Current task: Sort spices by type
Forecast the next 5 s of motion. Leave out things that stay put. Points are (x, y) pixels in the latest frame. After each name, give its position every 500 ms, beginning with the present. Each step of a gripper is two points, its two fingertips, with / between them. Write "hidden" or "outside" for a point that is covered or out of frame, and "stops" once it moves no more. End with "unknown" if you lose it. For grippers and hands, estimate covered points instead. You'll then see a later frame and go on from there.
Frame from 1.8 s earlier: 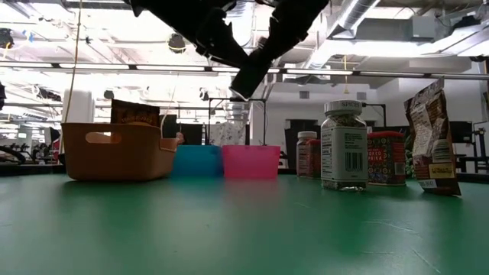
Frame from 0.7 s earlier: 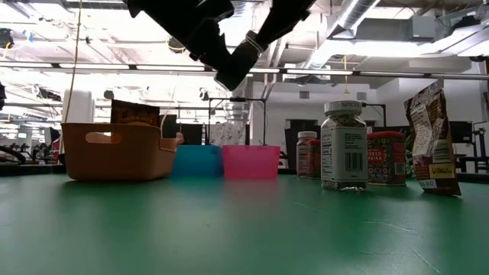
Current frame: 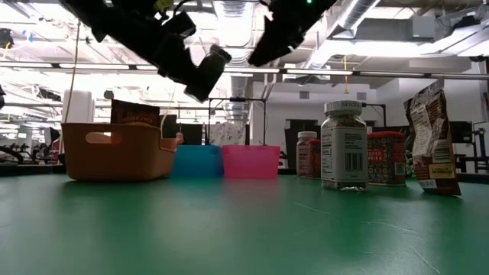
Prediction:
dark spice jar with black lid: (208, 73) (212, 65) (211, 55) (201, 49) (190, 42) (176, 80) (161, 105) (146, 112) (134, 120) (125, 126) hidden
robot's left gripper: (210, 87)/(210, 85) (216, 78)/(215, 72) (220, 71)/(219, 65) (223, 66)/(222, 59) (200, 58)/(200, 53) (181, 101)/(185, 99) (161, 113)/(168, 113) (140, 123)/(148, 123) (135, 126)/(144, 128) (129, 135)/(139, 136) (126, 140)/(138, 139)
robot's right gripper: (248, 61)/(255, 65) (235, 57)/(246, 62) (225, 36)/(236, 43) (223, 32)/(235, 41) (253, 27)/(263, 36) (267, 51)/(277, 58) (267, 53)/(278, 61) (267, 51)/(277, 59) (266, 47)/(276, 56) (264, 43)/(274, 52) (264, 41)/(273, 51)

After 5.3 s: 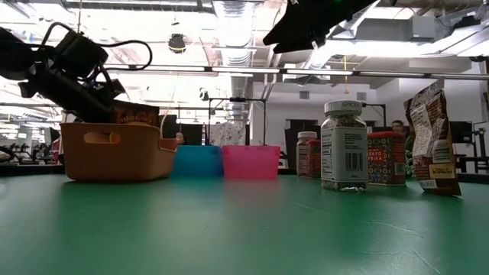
glass spice jar with white lid: (307, 154) (307, 154) (307, 154) (306, 153) (303, 144) (299, 135) (292, 128) (267, 124) (251, 137) (249, 152) (248, 154)
robot's left gripper: (127, 139)/(139, 139) (140, 117)/(151, 118) (172, 84)/(176, 75) (185, 60)/(189, 47) (185, 58)/(189, 47) (185, 59)/(188, 49) (175, 54)/(177, 45) (172, 48)/(175, 40) stops
robot's right gripper: (264, 41)/(273, 51) (267, 48)/(276, 56) (282, 57)/(292, 65) (293, 115)/(306, 116) (292, 141)/(305, 141) (294, 145)/(303, 145) (271, 103)/(279, 106) (250, 79)/(257, 83) (238, 125)/(247, 127) (234, 133)/(245, 135) (232, 116)/(243, 118)

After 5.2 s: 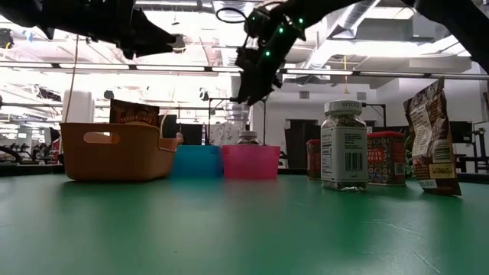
glass spice jar with white lid: (344, 146) (344, 146) (344, 146) (345, 146) (348, 147) (350, 147) (301, 117) (270, 101) (259, 107) (257, 129) (257, 146)
robot's left gripper: (172, 49)/(175, 41) (170, 58)/(173, 50) (171, 58)/(173, 48) (171, 57)/(173, 48) (170, 59)/(172, 50) (170, 59)/(172, 50) (171, 57)/(173, 48) (171, 57)/(173, 49) stops
robot's right gripper: (235, 102)/(245, 106) (255, 71)/(257, 77) (314, 54)/(306, 66) (334, 106)/(323, 109) (350, 128)/(336, 128) (365, 152)/(352, 150) (304, 115)/(298, 116) (275, 106)/(273, 106) (262, 107)/(262, 106) (261, 124)/(263, 125) (260, 145)/(263, 145)

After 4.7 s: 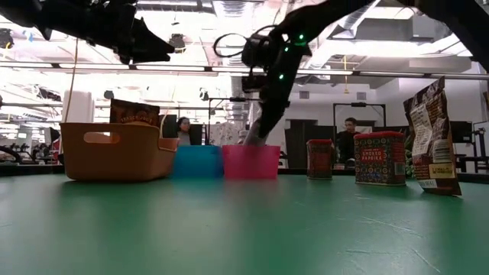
glass spice jar with white lid: (256, 137) (258, 150) stops
red smoked paprika tin: (319, 160) (319, 160) (319, 160) (319, 160) (319, 160) (313, 159) (304, 159) (304, 159) (304, 159) (310, 159) (317, 159)
robot's left gripper: (170, 58)/(173, 51) (169, 59)/(173, 53) (169, 61)/(172, 55) (167, 68)/(169, 61) stops
robot's right gripper: (260, 135)/(262, 135) (261, 148)/(264, 148) (270, 141)/(273, 142) (301, 119)/(304, 122) (341, 130)/(340, 127) (323, 147)/(320, 138) (306, 145)/(301, 135) (295, 142)/(289, 136) (290, 133)/(292, 129) (294, 141)/(297, 138) (317, 144)/(318, 142)

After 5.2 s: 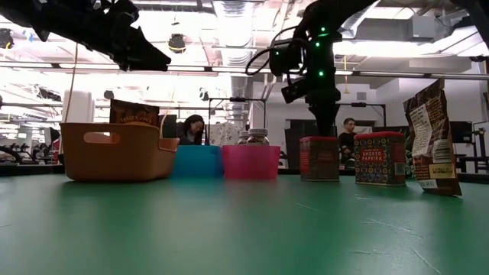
red smoked paprika tin: (319, 159) (320, 159) (320, 159) (314, 146) (307, 132) (247, 84) (221, 76) (195, 86) (193, 126) (197, 143) (198, 148)
robot's left gripper: (167, 68)/(169, 61) (167, 68)/(170, 61) (167, 68)/(170, 61) (167, 68)/(169, 61) (167, 68)/(170, 61) (169, 62)/(172, 53) (164, 57)/(169, 51) (152, 56)/(157, 50) (139, 62)/(143, 54) stops
robot's right gripper: (324, 142)/(323, 140) (320, 119)/(310, 118) (325, 131)/(310, 130) (335, 152)/(323, 151) (316, 134)/(309, 134) (256, 75)/(256, 79) (230, 67)/(234, 71) (201, 83)/(207, 84) (200, 118)/(205, 118) (203, 139)/(208, 139) (205, 141)/(210, 140)

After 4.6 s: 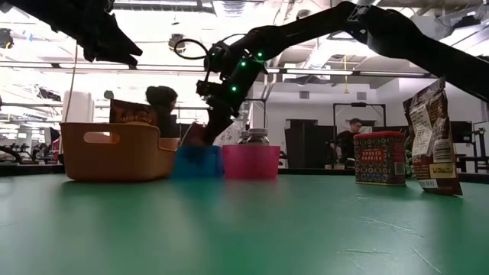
red smoked paprika tin: (197, 144) (199, 149) (200, 153) (202, 157) stops
robot's right gripper: (204, 139)/(208, 139) (205, 141)/(211, 140) (202, 126)/(208, 126) (222, 90)/(227, 95) (265, 91)/(265, 100) (274, 58)/(273, 69) (319, 79)/(316, 86) (372, 108)/(381, 111) (366, 125)/(378, 126) (374, 141)/(386, 138) (378, 149)/(385, 147)

